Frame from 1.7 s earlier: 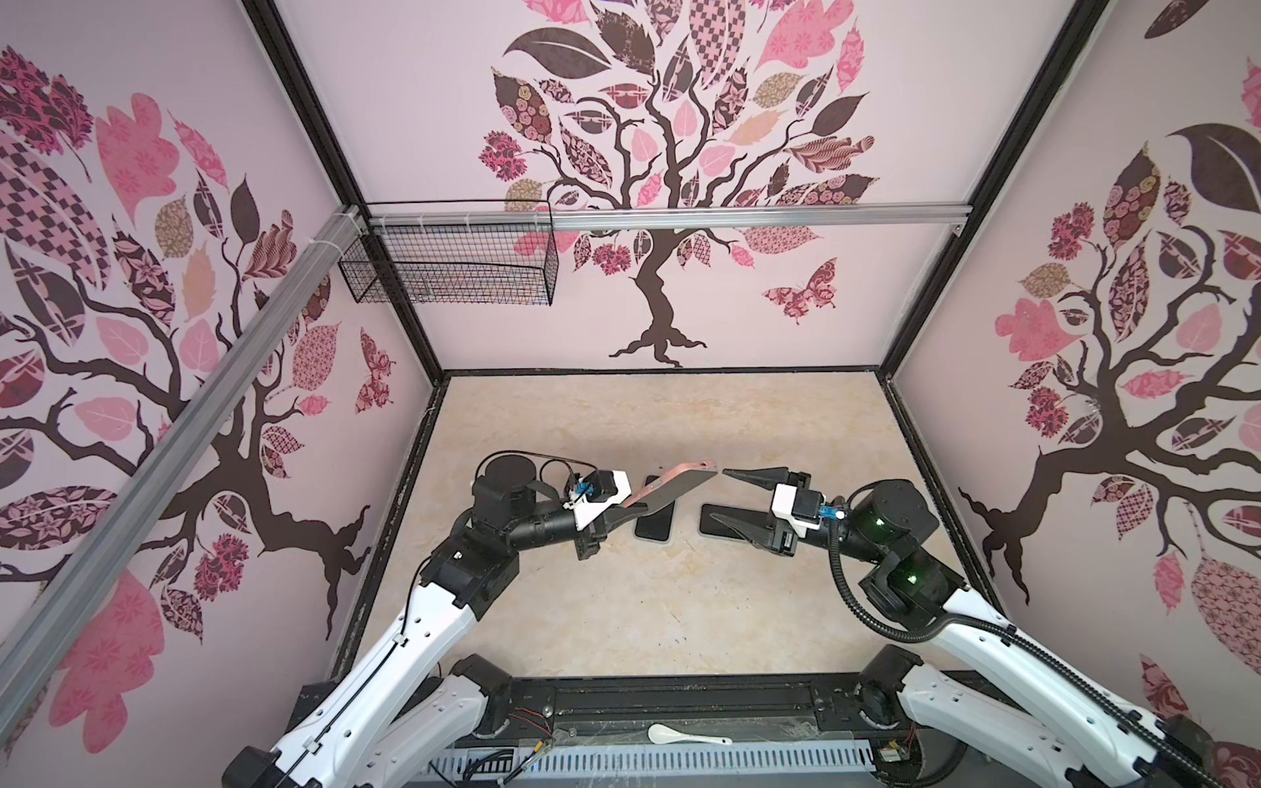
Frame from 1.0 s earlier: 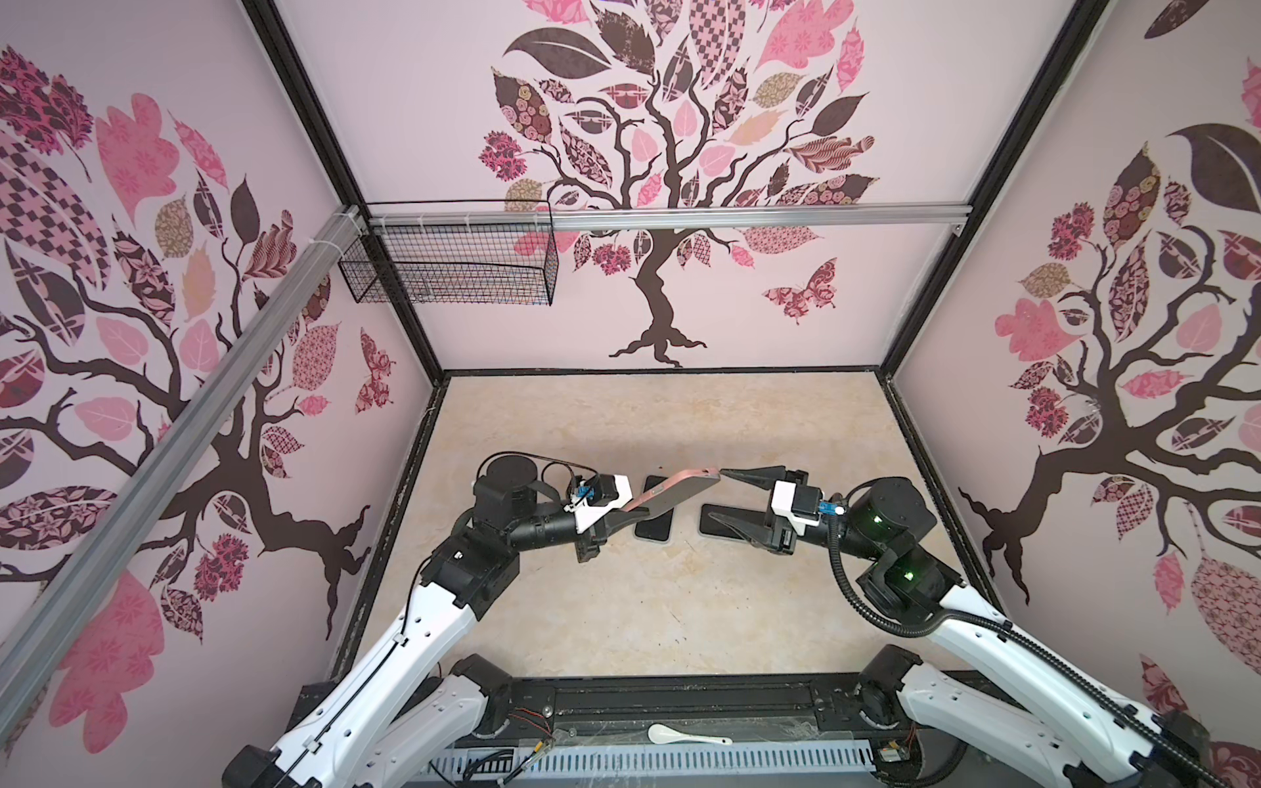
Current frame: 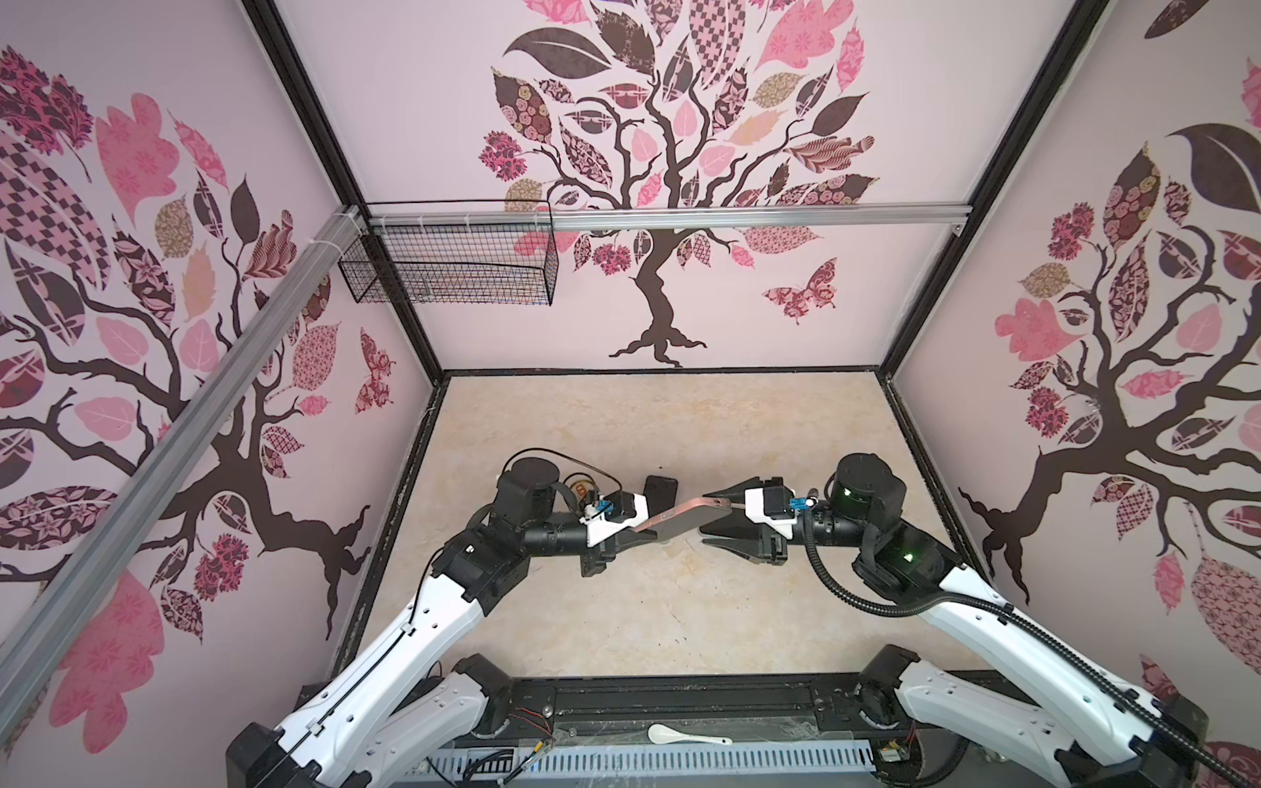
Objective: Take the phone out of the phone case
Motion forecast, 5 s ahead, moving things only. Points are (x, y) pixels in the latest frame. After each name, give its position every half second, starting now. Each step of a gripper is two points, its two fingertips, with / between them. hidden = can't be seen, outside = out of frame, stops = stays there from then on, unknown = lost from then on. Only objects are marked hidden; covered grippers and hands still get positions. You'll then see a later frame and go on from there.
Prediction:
robot's right gripper: (703, 540)/(703, 499) (723, 517)/(735, 476) (714, 522)/(723, 481) (709, 524)/(715, 485) (705, 536)/(707, 496) (722, 519)/(733, 479) (716, 522)/(724, 484) (712, 526)/(717, 487) (708, 530)/(712, 493) (706, 541)/(703, 506) (702, 538)/(701, 506)

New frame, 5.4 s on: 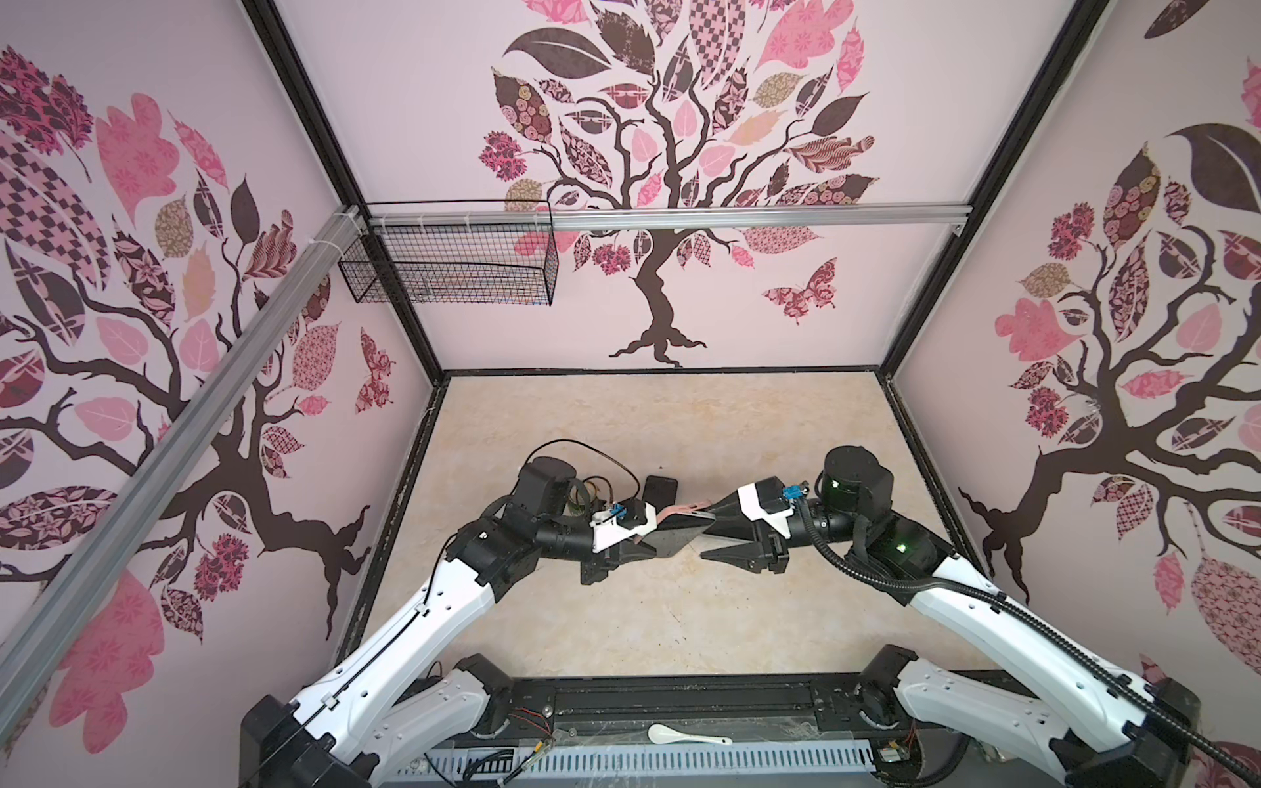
pink phone case: (674, 528) (676, 516) (679, 504) (682, 492) (692, 498) (701, 503) (714, 505) stops
black phone: (676, 532) (678, 521) (681, 510) (684, 498) (693, 503) (702, 507) (714, 509) (720, 513) stops
robot's left gripper: (654, 545)/(654, 553) (665, 536)/(666, 544) (671, 530)/(672, 538) (674, 522)/(676, 530) (673, 521)/(675, 530) (642, 481)/(659, 515) (641, 473)/(662, 504) (672, 480)/(687, 512) (689, 490)/(701, 522) stops
robot's right gripper: (700, 556)/(694, 520) (697, 543)/(694, 512) (686, 529)/(685, 504) (683, 514)/(682, 495) (682, 503)/(682, 498) (698, 502)/(699, 498) (709, 511)/(710, 506) (706, 513)/(707, 508) (701, 519)/(701, 515) stops

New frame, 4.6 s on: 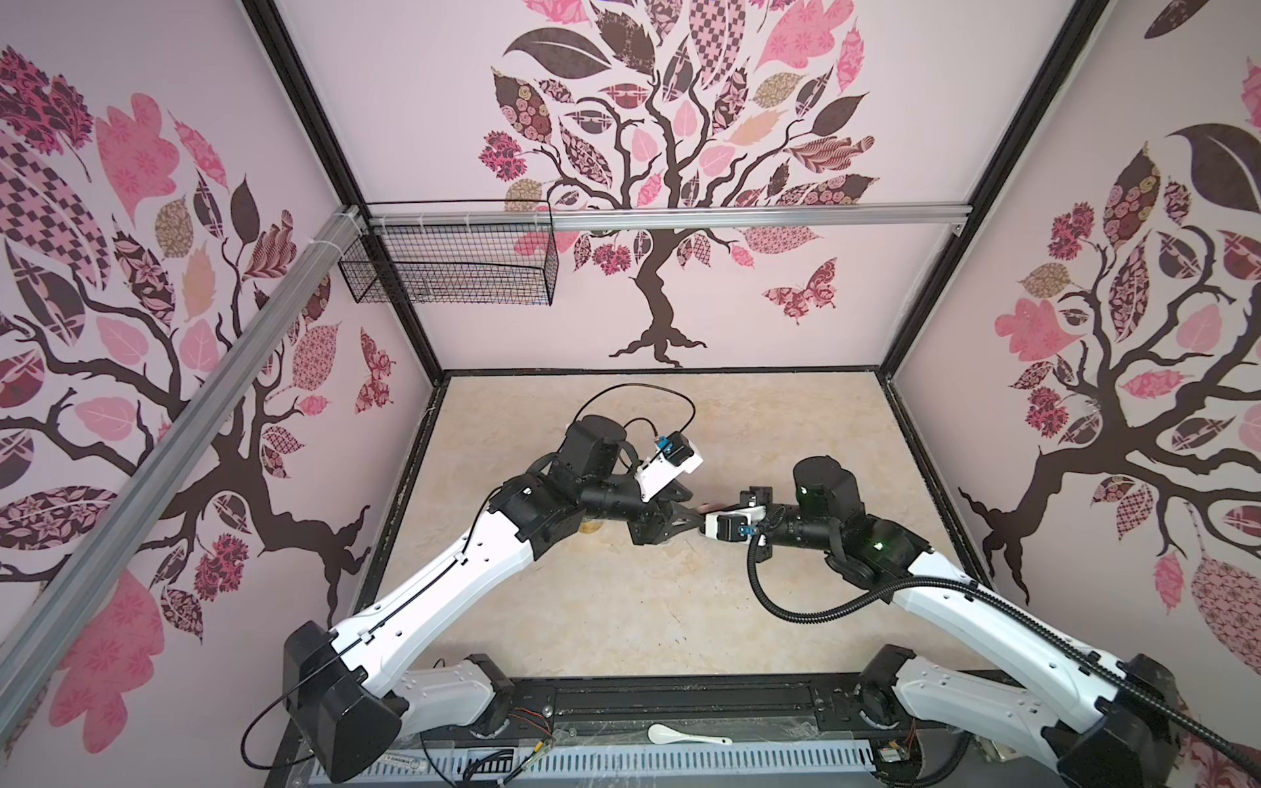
pink phone case: (719, 514) (716, 514) (713, 512) (706, 512) (699, 512) (694, 516) (644, 477) (628, 467) (609, 455) stops
black phone: (719, 518) (716, 520) (713, 518) (712, 523) (712, 529) (705, 543) (705, 556) (721, 514) (747, 467) stops
robot's left gripper: (690, 494)/(701, 519) (689, 492)/(700, 515) (687, 496)/(694, 513) (689, 508)/(690, 511) (682, 501)/(684, 504) (674, 491)/(676, 493) (638, 467)/(640, 469) (620, 459)/(622, 461) (594, 449)/(597, 450) stops
robot's right gripper: (700, 521)/(700, 516) (697, 526)/(697, 521) (697, 527)/(697, 522) (696, 531)/(696, 526) (698, 534)/(698, 529) (693, 552)/(693, 547) (698, 558)/(699, 552) (712, 504)/(714, 500) (748, 450)/(750, 450) (748, 431)/(751, 431) (749, 447)/(751, 447)

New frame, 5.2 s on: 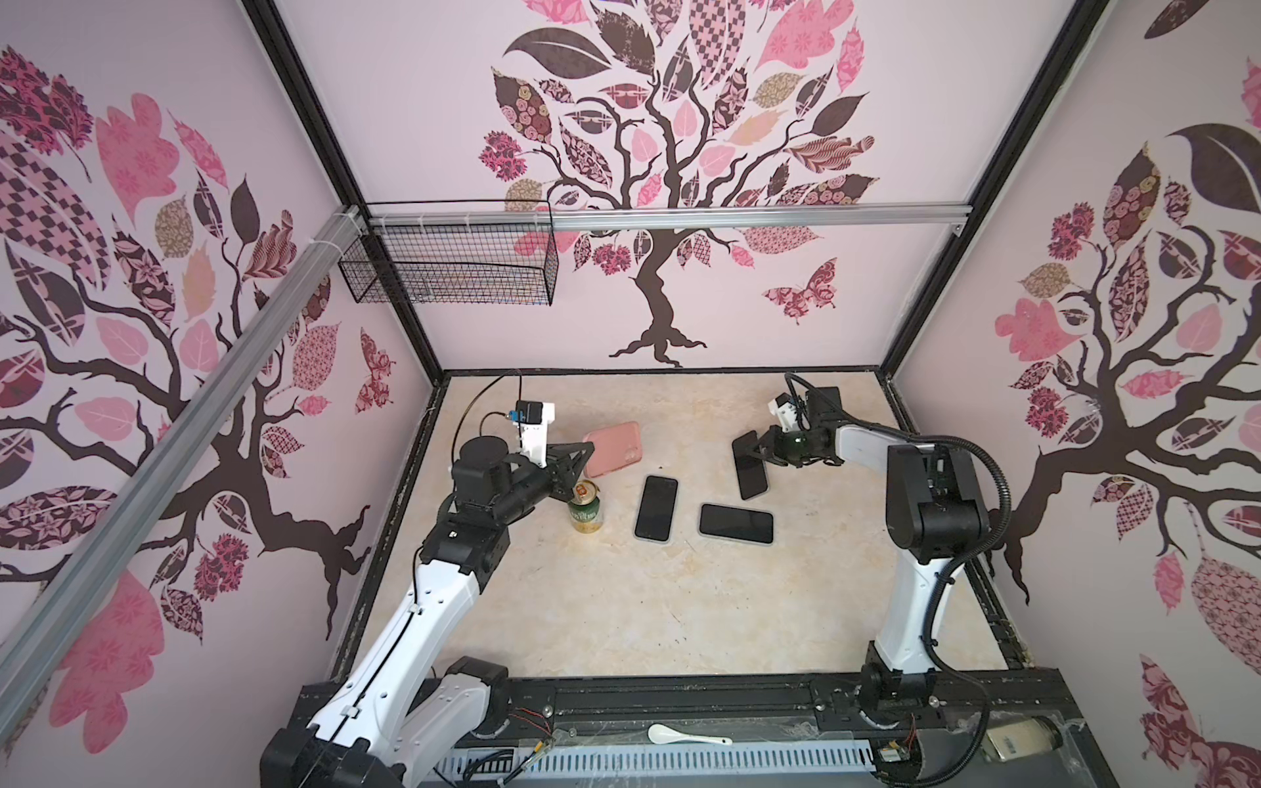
pink phone case: (609, 449) (610, 454) (611, 460) (628, 454) (658, 434) (677, 413) (691, 414) (703, 419) (707, 421) (707, 418) (735, 401)
robot's left gripper: (589, 445)/(591, 446) (590, 451)/(592, 451) (590, 454)/(592, 455) (592, 454)/(594, 454) (640, 436)/(643, 436) (657, 415)/(660, 416) (682, 428)/(685, 429) (688, 430)/(690, 431) (693, 434)/(695, 435) (688, 430)/(692, 431) (619, 449)/(670, 452)
robot's right gripper: (749, 450)/(752, 451) (750, 453)/(754, 455) (756, 462)/(762, 465) (767, 457)/(783, 465) (770, 432)/(780, 454) (762, 431)/(762, 453) (738, 415)/(735, 436) (718, 430)/(717, 447) (714, 429)/(713, 437) (713, 431)/(713, 431) (758, 411)/(758, 411)

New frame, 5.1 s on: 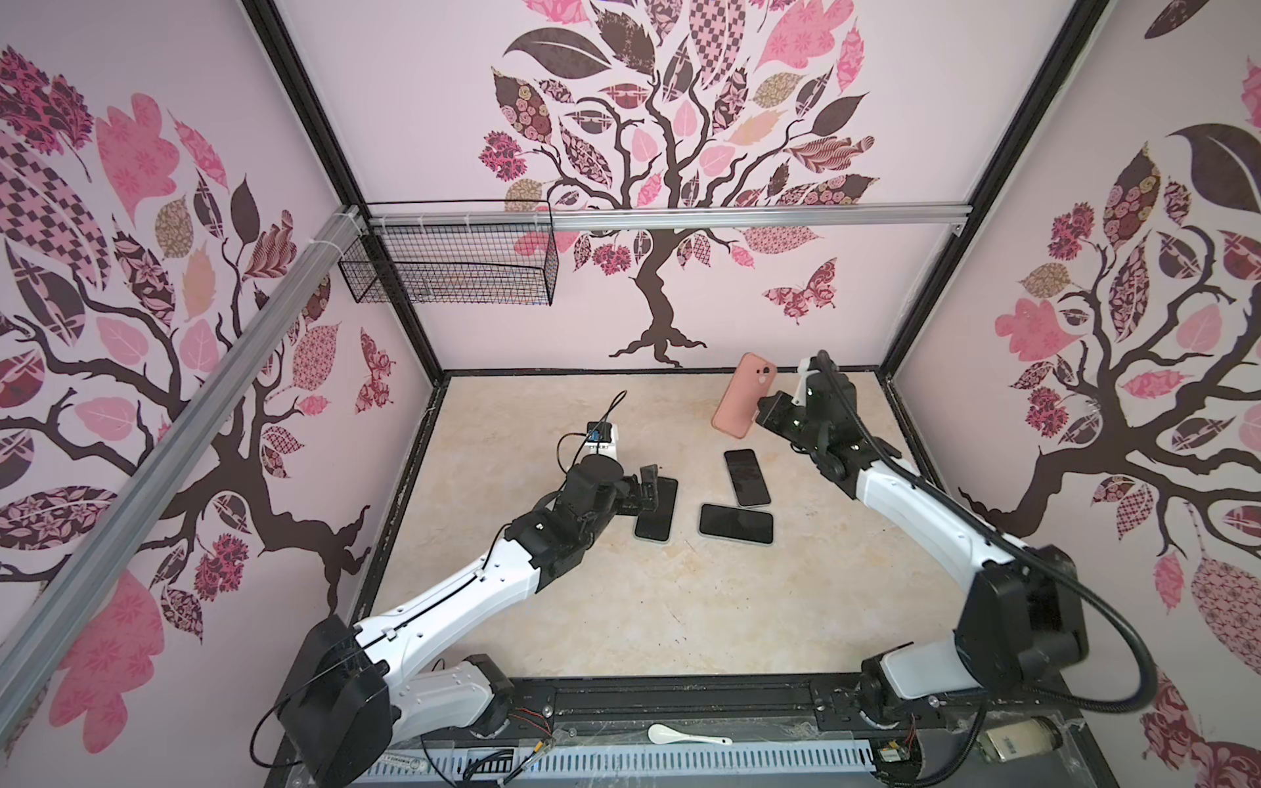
pink phone case: (743, 396) (735, 394) (729, 401) (729, 419) (736, 434) (745, 450) stops
black phone: (747, 477) (747, 477) (747, 477) (747, 477) (752, 489) (762, 510) stops
robot's left gripper: (606, 466)/(656, 468) (615, 487)/(663, 493) (621, 490)/(668, 499) (626, 495)/(672, 505) (630, 497)/(675, 507) (632, 499)/(677, 510) (627, 501)/(672, 510) (608, 537)/(655, 544) (613, 564)/(656, 563) (608, 561)/(651, 558) (604, 559)/(648, 555)
robot's right gripper: (760, 401)/(760, 401) (751, 393)/(751, 393) (743, 395)/(743, 395) (746, 416)/(746, 416) (751, 427)/(751, 427) (763, 449)/(763, 449) (755, 447)/(770, 445) (742, 467)/(778, 468) (713, 520)/(748, 514) (708, 539)/(744, 529) (703, 547)/(740, 533)

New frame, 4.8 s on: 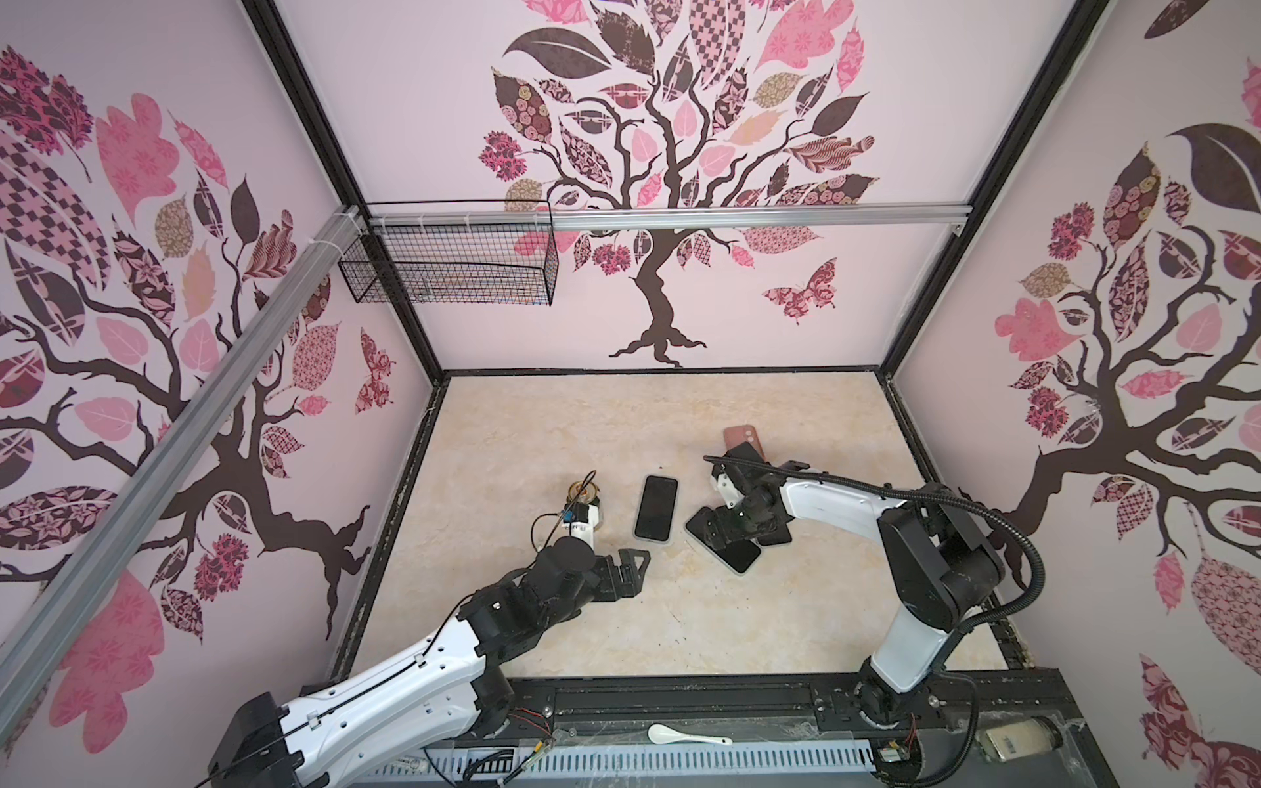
black phone with pale rim: (723, 540) (717, 545) (715, 546) (715, 546) (713, 546) (713, 522) (709, 522) (706, 520) (694, 513) (679, 504) (666, 510)
robot's left gripper: (605, 559)/(649, 557) (589, 549)/(630, 540) (580, 548)/(620, 538) (581, 550)/(621, 539) (580, 550)/(621, 540) (599, 548)/(639, 542) (643, 545)/(680, 549) (671, 535)/(696, 540) (687, 532)/(696, 534) (664, 521)/(670, 522) (639, 521)/(644, 522)
robot's right gripper: (707, 541)/(743, 530) (702, 561)/(737, 544) (706, 564)/(737, 547) (696, 551)/(730, 534) (696, 547)/(727, 532) (694, 517)/(727, 518) (698, 506)/(719, 527) (698, 500)/(714, 526) (696, 499)/(711, 527) (702, 468)/(728, 491) (708, 492)/(746, 473)

